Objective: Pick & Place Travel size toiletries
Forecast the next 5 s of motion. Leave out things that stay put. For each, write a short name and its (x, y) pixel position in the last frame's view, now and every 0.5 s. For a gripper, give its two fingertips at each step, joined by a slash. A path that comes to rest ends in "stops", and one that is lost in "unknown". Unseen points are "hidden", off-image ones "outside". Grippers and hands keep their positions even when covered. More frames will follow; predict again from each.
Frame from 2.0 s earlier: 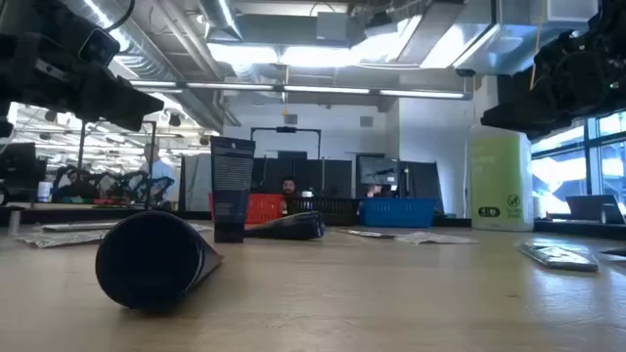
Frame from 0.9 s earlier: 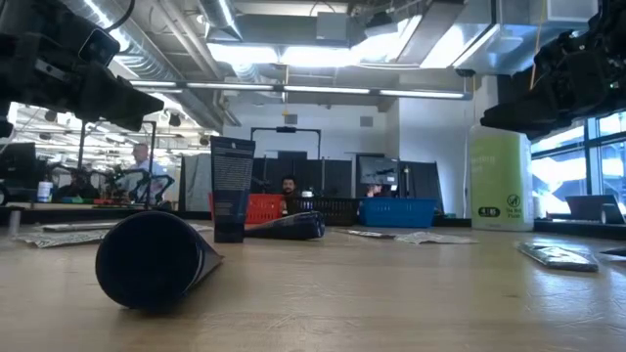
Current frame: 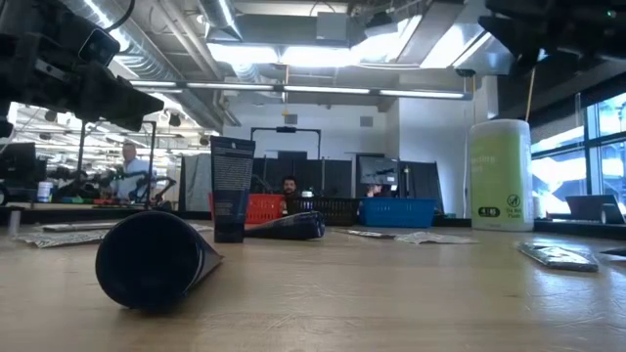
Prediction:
robot's left gripper: (163, 108)/(162, 108) (163, 108)/(162, 108) (163, 108)/(162, 108) (166, 100)/(166, 100) (167, 44)/(166, 43) (186, 38)/(172, 24) (220, 14)/outside (248, 50)/(244, 37) (256, 69)/(250, 51) (237, 68)/(236, 53) (231, 120)/(232, 115)
robot's right gripper: (482, 4)/(476, 19) (429, 3)/(426, 11) (468, 55)/(467, 56) (470, 70)/(468, 72) (476, 75)/(475, 76) (492, 81)/(491, 81) (512, 36)/(512, 36) (511, 29)/(508, 34) stops

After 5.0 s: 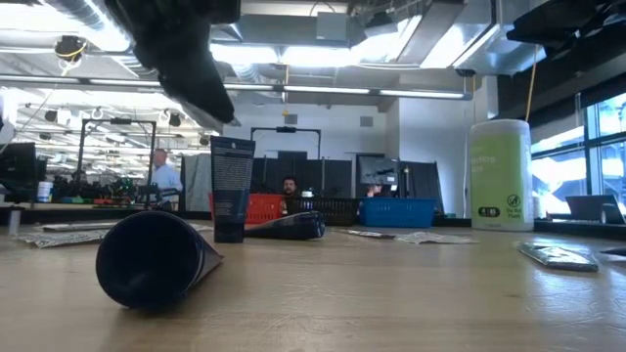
dark navy toiletry tube: (231, 188) (231, 188) (231, 188) (232, 184) (234, 176) (236, 168) (264, 126) (275, 120) (274, 141) (272, 163) (271, 181)
robot's left gripper: (231, 120)/(232, 115) (233, 124)/(233, 120) (230, 154)/(232, 152) (229, 156)/(230, 155) (229, 156)/(229, 156) (234, 136)/(234, 136) (260, 90)/(260, 90) (267, 100)/(267, 100) (270, 127)/(270, 127) (270, 140)/(270, 140) (269, 173)/(269, 173)

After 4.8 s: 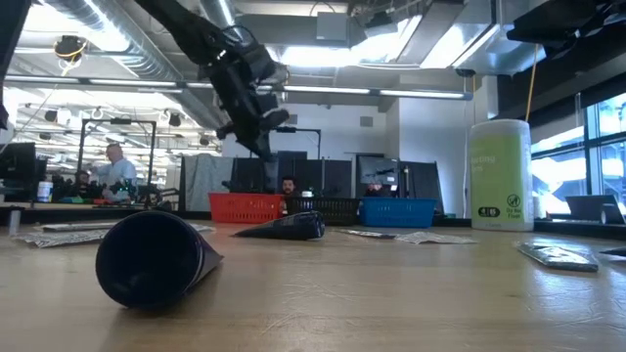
dark navy toiletry tube: (271, 176) (272, 190) (271, 191) stops
robot's left gripper: (269, 161)/(269, 161) (271, 178)/(271, 178) (269, 178)/(269, 178) (268, 182)/(269, 182) (267, 181)/(272, 181) (265, 181)/(273, 181) (262, 165)/(270, 164) (259, 140)/(267, 138) (246, 143)/(252, 141) (232, 142)/(234, 139) (230, 133)/(227, 129)

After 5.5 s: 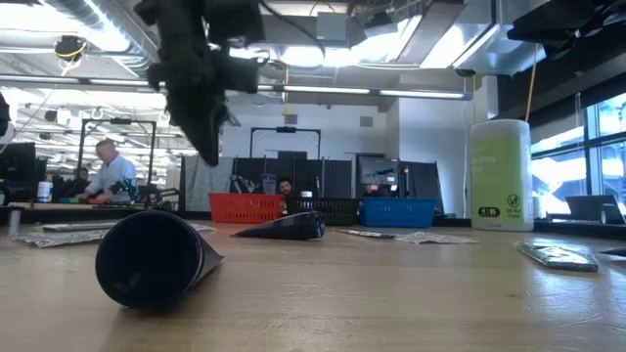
white bandage packet: (74, 238) (74, 238) (74, 238) (74, 238) (74, 238) (73, 238) (76, 231) (85, 214) (111, 194) (210, 158) (297, 122)
robot's left gripper: (214, 166)/(210, 164) (204, 189)/(202, 187) (173, 188)/(164, 186) (159, 184)/(149, 181) (158, 215)/(143, 216) (149, 240)/(134, 246) (146, 243)/(138, 246) (146, 244)/(146, 244) (164, 227)/(164, 227) (255, 178)/(255, 178) (347, 107)/(347, 107)

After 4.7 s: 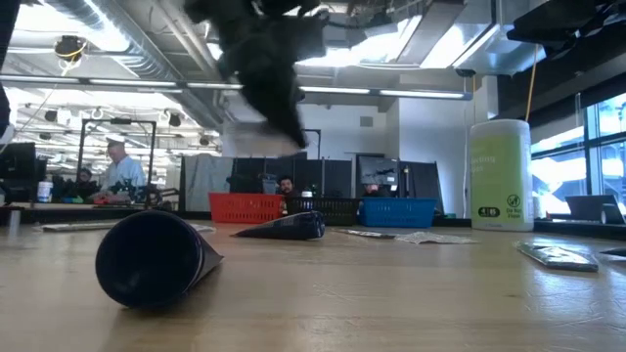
white bandage packet: (262, 140) (321, 110) (317, 122) (325, 154) (317, 184) (312, 196) (313, 197) (316, 209) hidden hidden hidden
robot's left gripper: (304, 146)/(304, 146) (353, 100)/(353, 100) (343, 113)/(343, 113) (349, 149)/(349, 149) (342, 182)/(342, 182) (338, 195)/(338, 195) (342, 198)/(342, 198) (343, 197)/(341, 199) (345, 178)/(343, 182) (351, 163)/(350, 162) (331, 192)/(331, 192)

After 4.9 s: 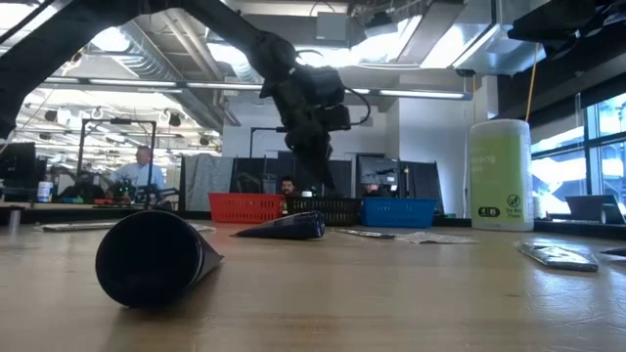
robot's left gripper: (333, 188)/(333, 187) (331, 197)/(330, 197) (325, 201)/(325, 201) (338, 150)/(337, 150) (343, 112)/(343, 111) (362, 91)/(362, 90) (359, 40)/(359, 40) (268, 23)/(268, 23) (221, 47)/(221, 47) (216, 51)/(216, 51) (216, 51)/(216, 51)
robot's right gripper: (513, 27)/(507, 35) (513, 27)/(507, 36) (514, 26)/(507, 37) (514, 25)/(506, 37) (514, 26)/(507, 37) (511, 19)/(505, 28) (507, 4)/(502, 13) (473, 31)/(471, 36) (472, 64)/(472, 65) (525, 129)/(525, 130) (545, 187)/(545, 187)

